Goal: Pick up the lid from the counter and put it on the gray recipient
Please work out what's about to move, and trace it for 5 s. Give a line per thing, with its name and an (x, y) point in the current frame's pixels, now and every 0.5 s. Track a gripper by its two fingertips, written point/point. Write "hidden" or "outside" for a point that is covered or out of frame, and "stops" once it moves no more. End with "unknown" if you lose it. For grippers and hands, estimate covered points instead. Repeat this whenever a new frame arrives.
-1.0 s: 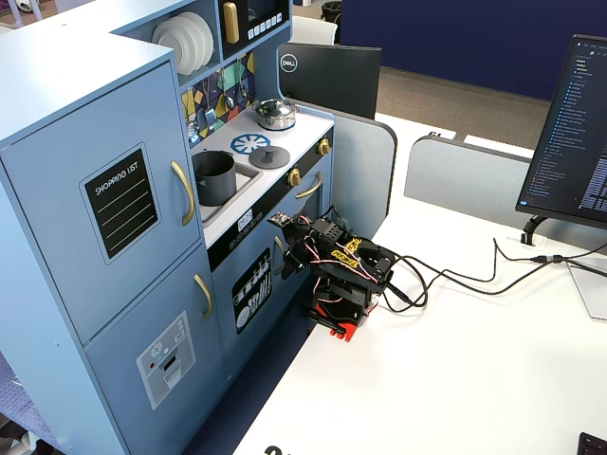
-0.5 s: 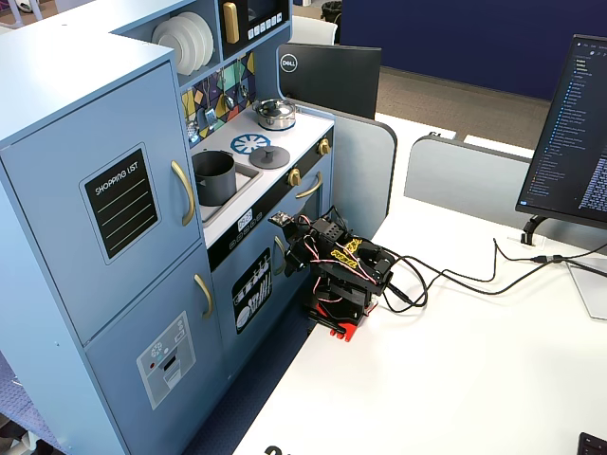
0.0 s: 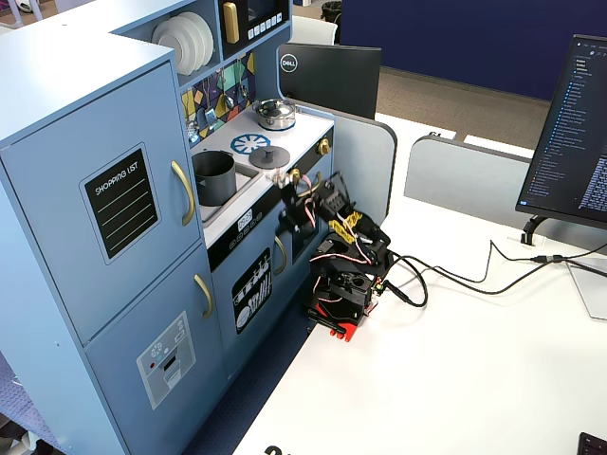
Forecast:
gray pot lid: (269, 157) (269, 157) (269, 157) (269, 157) (269, 157) (269, 156) (265, 152) (251, 142) (235, 138) (212, 159) (211, 162)
black robot gripper: (278, 236)/(276, 233) (268, 179)/(266, 176) (264, 171)/(266, 167) (260, 163)/(266, 158) (255, 157)/(266, 152) (258, 155)/(267, 151) (258, 151)/(263, 147) (245, 139)/(249, 135) (230, 134)/(233, 130) (207, 155)/(211, 152) (201, 160)/(206, 155)

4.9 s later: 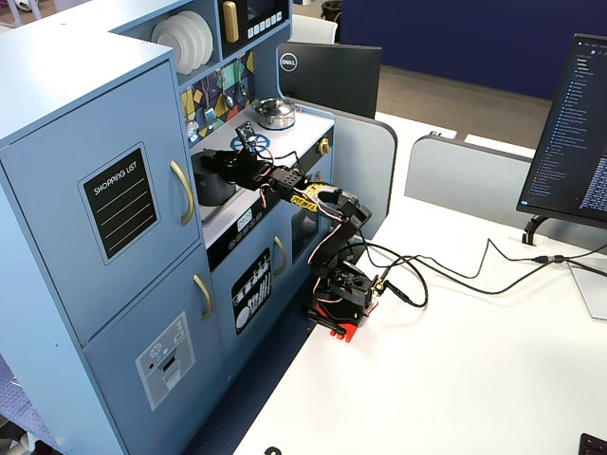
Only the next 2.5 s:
black robot gripper: (201, 160)/(206, 155) (201, 160)/(206, 155) (201, 165)/(210, 155) (206, 174)/(230, 156) (264, 235)/(270, 226) (279, 266)/(279, 261)

